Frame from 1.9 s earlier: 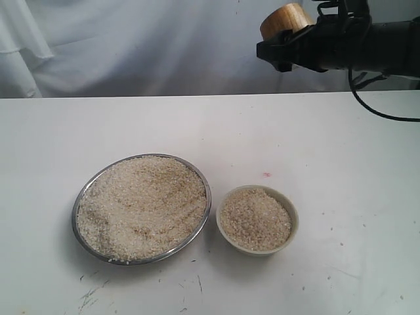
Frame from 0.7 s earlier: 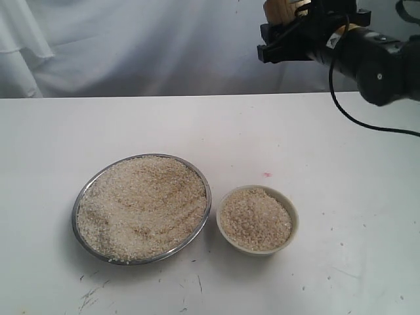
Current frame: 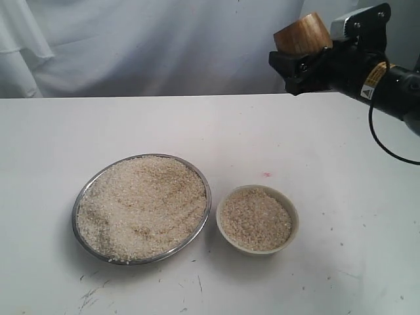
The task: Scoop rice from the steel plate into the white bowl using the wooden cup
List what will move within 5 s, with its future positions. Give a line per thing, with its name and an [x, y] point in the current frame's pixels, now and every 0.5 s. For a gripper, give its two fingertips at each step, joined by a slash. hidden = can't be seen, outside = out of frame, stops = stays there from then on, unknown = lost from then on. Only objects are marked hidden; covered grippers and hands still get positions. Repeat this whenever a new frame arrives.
wooden cup: [304, 41] [304, 75] [311, 115] [314, 130] [316, 136] [327, 130] [332, 127] [328, 141] [322, 163] [307, 140] [282, 127]
robot's right gripper: [274, 56]/[308, 40] [275, 91]/[300, 71] [287, 136]/[301, 115] [294, 151]/[304, 129] [300, 147]/[311, 127] [306, 150]/[320, 129] [312, 153]/[320, 127] [309, 169]/[314, 141] [305, 190]/[309, 163] [291, 160]/[303, 134] [264, 148]/[276, 125]

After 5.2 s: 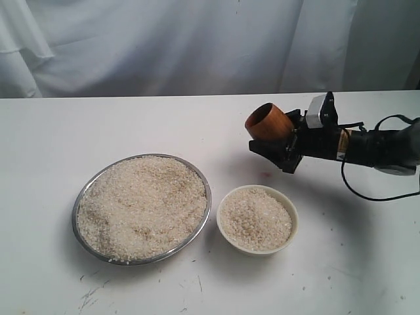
wooden cup: [269, 125] [248, 130] [239, 129] [230, 139] [220, 151] [219, 154] [221, 155] [221, 150] [221, 147] [222, 140] [216, 144]
robot's right gripper: [250, 145]/[263, 122] [229, 151]/[240, 128] [223, 145]/[234, 123] [205, 168]/[212, 143] [206, 178]/[211, 153] [209, 181]/[213, 156] [209, 181]/[213, 157] [209, 175]/[214, 152] [208, 172]/[214, 146] [208, 162]/[215, 135] [200, 169]/[206, 141]

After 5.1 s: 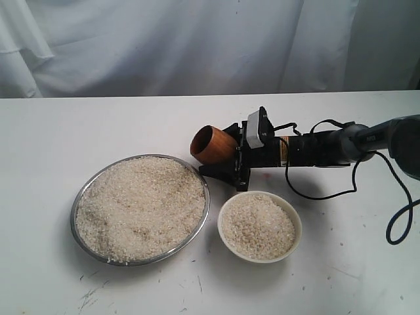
wooden cup: [214, 146] [213, 149] [213, 150] [214, 149] [214, 149] [215, 148] [216, 148] [221, 154] [220, 156] stops
robot's right gripper: [200, 170]/[206, 142] [201, 174]/[206, 147] [200, 174]/[207, 149] [199, 170]/[207, 147] [200, 172]/[209, 150] [200, 170]/[209, 149] [203, 171]/[211, 149] [209, 179]/[213, 153] [210, 182]/[213, 156] [207, 181]/[211, 157] [206, 179]/[211, 157]

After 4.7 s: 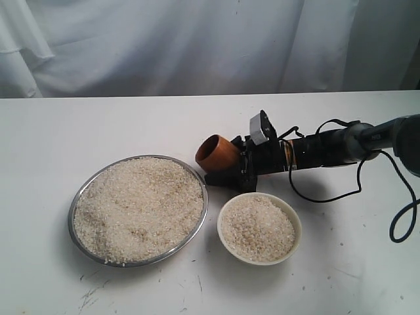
wooden cup: [218, 155] [217, 156] [218, 157] [222, 157] [228, 161] stops
robot's right gripper: [206, 179]/[211, 157] [204, 180]/[209, 158] [205, 185]/[210, 161] [208, 184]/[212, 158] [211, 165]/[216, 139] [214, 111]/[220, 85] [224, 45]/[224, 45] [250, 29]/[250, 29] [285, 32]/[285, 32] [346, 46]/[346, 46] [389, 44]/[389, 44]

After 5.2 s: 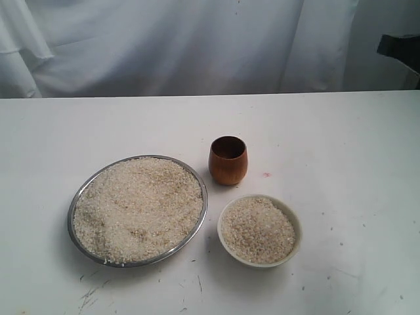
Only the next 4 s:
robot's right gripper: [410, 41]/[410, 41] outside outside outside outside outside outside stops

